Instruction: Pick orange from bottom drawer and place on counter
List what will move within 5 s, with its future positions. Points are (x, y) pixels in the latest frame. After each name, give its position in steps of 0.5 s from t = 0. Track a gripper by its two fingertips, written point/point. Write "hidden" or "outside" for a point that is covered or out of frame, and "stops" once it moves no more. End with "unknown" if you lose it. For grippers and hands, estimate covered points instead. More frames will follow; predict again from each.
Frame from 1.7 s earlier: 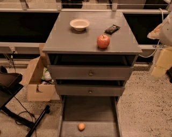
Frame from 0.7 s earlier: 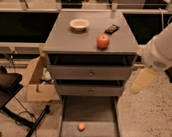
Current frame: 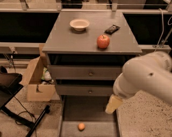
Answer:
robot gripper with yellow fingers: (108, 112)/(116, 83) (103, 115)/(110, 90) (100, 117)/(106, 95) (95, 122)/(100, 102) (89, 128)/(94, 109) (87, 130)/(91, 111) (85, 132)/(90, 113) (84, 133)/(89, 114) (82, 132)/(86, 114) (81, 134)/(84, 116) (80, 135)/(82, 119)

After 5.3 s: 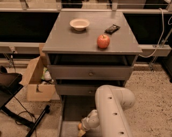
robot gripper with yellow fingers: (80, 136)/(81, 120) (78, 132)/(78, 123) (78, 128)/(77, 124) (78, 126)/(76, 123) (78, 126)/(76, 124) (79, 131)/(79, 118) (80, 133)/(81, 113) (79, 135)/(81, 116) (78, 136)/(80, 119) (77, 135)/(79, 121) (77, 133)/(78, 124)

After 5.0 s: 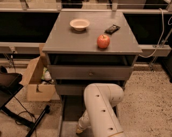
orange: (80, 127) (81, 125) (82, 123) (85, 117) (88, 113) hidden hidden hidden hidden (98, 60) (101, 52)
robot gripper with yellow fingers: (77, 133)/(78, 124) (78, 130)/(78, 124) (80, 128)/(79, 121) (82, 122)/(82, 114) (85, 119)/(85, 110) (95, 115)/(94, 107) (103, 110)/(103, 101) (105, 100)/(105, 90) (102, 85)/(102, 74) (95, 70)/(95, 61) (95, 57)/(96, 48)

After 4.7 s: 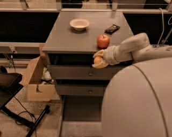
orange: (98, 60) (103, 48) (107, 36) (106, 26) (89, 25) (75, 26) (69, 29) (67, 31) (67, 31) (65, 29) (60, 28)
robot gripper with yellow fingers: (92, 66)/(93, 56) (96, 53)/(98, 43) (99, 40)/(103, 30) (98, 31)/(102, 20) (82, 30)/(85, 19) (69, 32)/(71, 22) (63, 34)/(65, 25) (61, 35)/(63, 27) (61, 34)/(63, 26) (60, 36)/(65, 22) (60, 37)/(66, 18)

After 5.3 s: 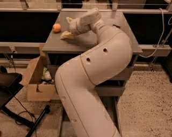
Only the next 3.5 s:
orange: (57, 28) (56, 28) (56, 28) (56, 29) (55, 29) stops
robot gripper with yellow fingers: (60, 37)/(66, 18) (60, 37)/(65, 20) (55, 26)/(60, 14) (48, 8)/(52, 3) outside outside outside outside

